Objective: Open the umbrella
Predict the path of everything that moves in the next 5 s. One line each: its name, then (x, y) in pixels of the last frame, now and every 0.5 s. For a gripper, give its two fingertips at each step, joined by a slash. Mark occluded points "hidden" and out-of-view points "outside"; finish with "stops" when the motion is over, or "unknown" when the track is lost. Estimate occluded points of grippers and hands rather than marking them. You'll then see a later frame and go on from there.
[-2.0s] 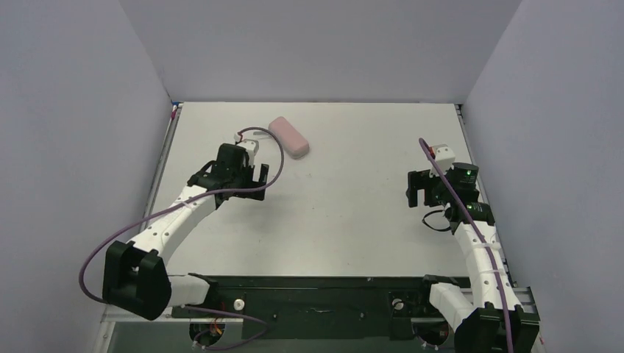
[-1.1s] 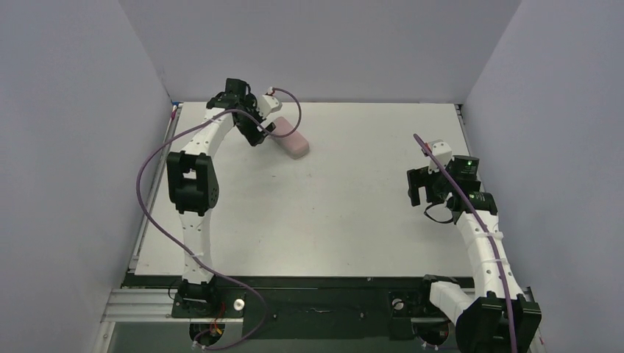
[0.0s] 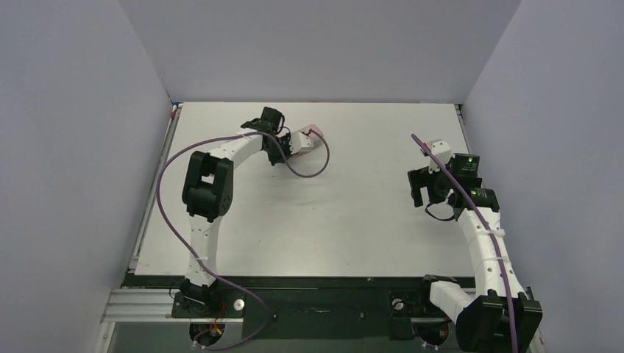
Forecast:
pink zippered case: (301, 141) (325, 187) (330, 201) (331, 201) (335, 203) (347, 208) (353, 212) stops
robot's left gripper: (286, 162)/(286, 163) (311, 213)/(311, 215) (296, 185)/(306, 212) (239, 169)/(266, 175) (237, 171)/(263, 171) (276, 198)/(286, 204) (308, 216)/(312, 221) (323, 218)/(327, 222) (328, 215)/(331, 218) (330, 213)/(331, 214) (325, 208)/(326, 209)
robot's right gripper: (413, 194)/(441, 184) (411, 202)/(437, 189) (382, 214)/(399, 191) (340, 211)/(356, 188) (329, 215)/(345, 194) (361, 226)/(367, 207) stops

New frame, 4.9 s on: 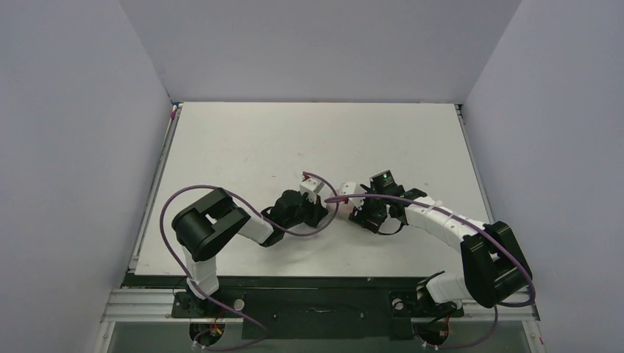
robot's left gripper: (326, 210)/(327, 211) (325, 209)/(326, 209) (326, 210)/(327, 211) (325, 214)/(326, 215) (328, 218)/(329, 220) (344, 230)/(345, 231) (353, 231)/(353, 233) (347, 228)/(348, 230) (340, 217)/(341, 219) (334, 212)/(335, 214) (340, 221)/(341, 222)
robot's right gripper: (363, 225)/(368, 208) (367, 225)/(368, 207) (371, 221)/(365, 204) (373, 219)/(362, 200) (380, 203)/(393, 182) (376, 211)/(397, 209) (363, 211)/(377, 211) (365, 214)/(370, 213) (360, 219)/(363, 217) (361, 217)/(366, 209) (369, 205)/(387, 197)

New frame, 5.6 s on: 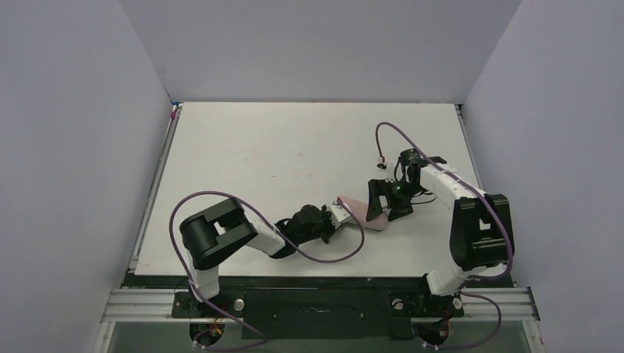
pink zippered case: (363, 214) (359, 215) (358, 212) (358, 207) (366, 203) (366, 203) (364, 200) (363, 197) (362, 197) stops
robot's left gripper: (343, 223)/(344, 224) (338, 225)/(338, 226) (323, 217)/(324, 218) (327, 218)/(328, 219) (341, 222)/(342, 223) (341, 223)/(341, 224) (342, 221)/(342, 223) (342, 217)/(344, 222) (342, 216)/(343, 217) (337, 214)/(338, 215) (333, 215)/(334, 216)
robot's right gripper: (368, 219)/(388, 219) (379, 222)/(381, 222) (380, 216)/(383, 217) (377, 188)/(396, 187) (382, 214)/(402, 220) (367, 204)/(385, 212) (368, 202)/(369, 203) stops

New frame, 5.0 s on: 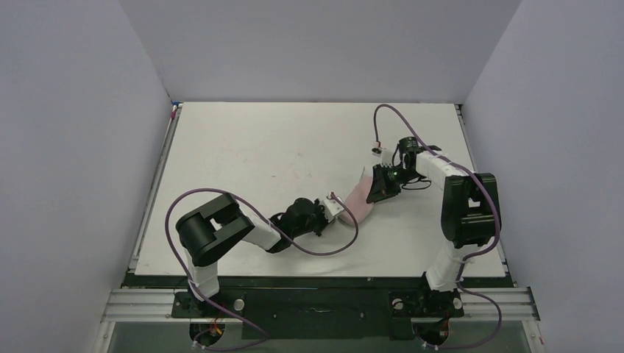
pink zippered case: (360, 201) (355, 216) (356, 217) (353, 217) (349, 216) (344, 216) (344, 216) (346, 216) (346, 216) (359, 208) (396, 185)
lavender folding umbrella: hidden hidden hidden hidden (355, 219) (354, 219) (355, 219) (355, 219) (355, 219) (366, 211) (402, 186)
robot's left gripper: (333, 215)/(334, 216) (337, 214)/(338, 216) (341, 206)/(342, 209) (319, 184)/(332, 200) (307, 187)/(323, 202) (283, 188)/(303, 193) (275, 191)/(295, 194) (275, 189)/(295, 192) (274, 189)/(295, 193) (271, 193)/(292, 197) (271, 181)/(291, 187)
robot's right gripper: (368, 202)/(370, 202) (363, 214)/(364, 214) (365, 216)/(369, 214) (360, 214)/(366, 213) (341, 200)/(350, 200) (318, 202)/(333, 199) (321, 201)/(337, 194) (354, 192)/(371, 188) (350, 214)/(373, 212) (342, 219)/(362, 217) (382, 190)/(389, 190)

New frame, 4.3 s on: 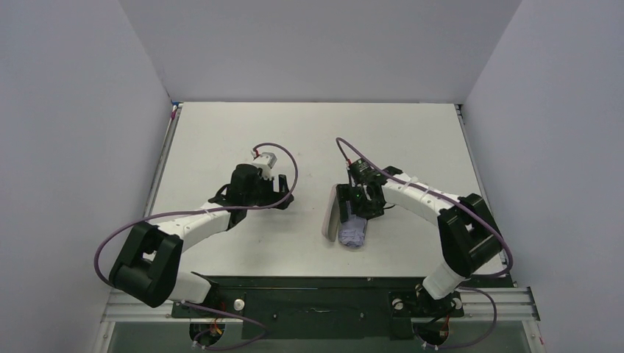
pink zippered case: (346, 216) (384, 192) (422, 169) stops
lavender folding umbrella: (354, 219) (390, 194) (426, 169) (430, 147) (411, 137) (365, 142) (360, 160) (356, 179) (356, 184) (352, 183) (347, 185)
robot's left gripper: (273, 194)/(293, 198) (270, 185)/(290, 189) (272, 171)/(295, 179) (263, 156)/(287, 164) (263, 135)/(286, 144) (284, 127)/(300, 143) (316, 143)/(323, 164) (324, 155)/(328, 171) (329, 163)/(329, 164) (316, 151)/(317, 152) (290, 130)/(302, 151)
robot's right gripper: (343, 220)/(366, 218) (362, 201)/(366, 201) (424, 168)/(431, 168) (428, 156)/(435, 155) (420, 113)/(427, 111) (363, 139)/(368, 133) (352, 182)/(355, 172) (353, 182)/(355, 173) (352, 184)/(354, 174) (358, 189)/(360, 180) (367, 199)/(369, 190)

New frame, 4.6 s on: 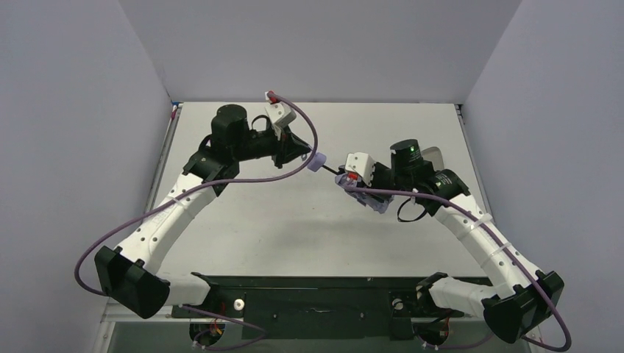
lavender folding umbrella: (351, 182) (345, 186) (340, 189) (336, 194) (330, 188) (318, 128) (331, 117) (341, 119) (348, 122) (358, 122) (362, 126)
robot's left gripper: (309, 147)/(310, 148) (289, 128)/(303, 156) (334, 172)/(326, 208) (345, 188)/(334, 207) (336, 193)/(333, 200) (321, 125)/(327, 131) (338, 117)/(342, 121) (349, 124)/(350, 128) (326, 128)/(336, 143) (337, 153)/(344, 166) (338, 156)/(342, 166)
robot's right gripper: (361, 189)/(363, 180) (364, 204)/(366, 196) (350, 200)/(352, 194) (348, 206)/(348, 200) (353, 171)/(363, 152) (386, 103)/(407, 96) (347, 107)/(365, 99) (335, 93)/(345, 89) (339, 97)/(346, 95) (349, 99)/(357, 99) (359, 103)/(368, 105)

